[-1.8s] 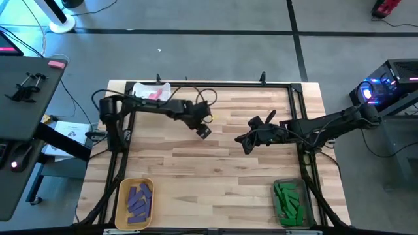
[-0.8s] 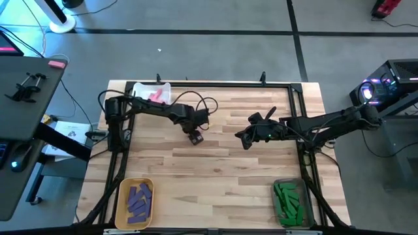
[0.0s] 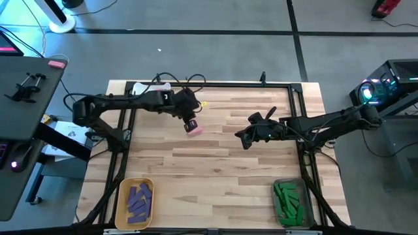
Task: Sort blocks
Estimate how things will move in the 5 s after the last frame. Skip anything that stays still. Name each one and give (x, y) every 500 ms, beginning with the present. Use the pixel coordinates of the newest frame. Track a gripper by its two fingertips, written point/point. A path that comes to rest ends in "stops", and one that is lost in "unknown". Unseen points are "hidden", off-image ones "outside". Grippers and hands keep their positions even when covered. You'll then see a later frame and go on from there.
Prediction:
pink block: (195, 132) (195, 132) (195, 131) hidden (161, 93) (163, 95) (166, 96) stops
robot's left gripper: (195, 115)/(195, 116) (194, 127)/(197, 135) (193, 129)/(196, 136) (185, 97)/(186, 98) (157, 91)/(158, 91) (151, 84)/(159, 87) (175, 98)/(177, 101) (169, 118)/(169, 118) (167, 125)/(167, 125) stops
robot's right gripper: (237, 133)/(237, 133) (237, 134)/(237, 134) (237, 134)/(237, 134) (237, 134)/(237, 134) (237, 134)/(237, 134) (237, 136)/(237, 136) (246, 136)/(246, 136) (252, 134)/(252, 134) (252, 142)/(252, 142) (246, 133)/(246, 133) (261, 133)/(261, 133)

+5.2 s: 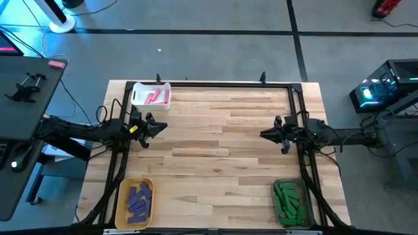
robot's left gripper: (168, 125)/(168, 125) (168, 125)/(168, 125) (168, 125)/(168, 125) (162, 123)/(162, 123) (159, 117)/(159, 117) (163, 126)/(163, 126) (165, 132)/(165, 132) stops

